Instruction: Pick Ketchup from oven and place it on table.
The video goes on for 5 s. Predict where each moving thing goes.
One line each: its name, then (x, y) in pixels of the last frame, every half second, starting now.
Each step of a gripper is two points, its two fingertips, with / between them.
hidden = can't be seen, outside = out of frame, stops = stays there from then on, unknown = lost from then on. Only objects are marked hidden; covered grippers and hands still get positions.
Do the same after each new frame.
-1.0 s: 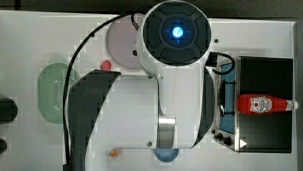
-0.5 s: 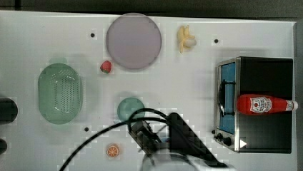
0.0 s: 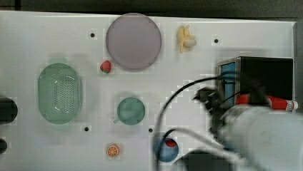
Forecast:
red ketchup bottle: (266, 104) (266, 104) (266, 104) (266, 104) (275, 105) (252, 97) (225, 98) (195, 102) (170, 105) (165, 102) (166, 97)
gripper: (214, 133)/(200, 103) (252, 131)/(247, 104) (268, 115)/(265, 89) (258, 118)/(255, 95) (271, 117)/(270, 101) (250, 107)/(247, 90) (185, 85)/(177, 68) (162, 101)/(156, 87) (162, 111)/(158, 99) (161, 105)/(157, 92) (162, 104)/(156, 83)

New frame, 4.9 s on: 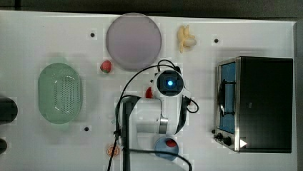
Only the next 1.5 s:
gripper: (164, 104)/(159, 84) (168, 94)/(161, 69) (171, 96)/(162, 66) (179, 100)/(171, 66)

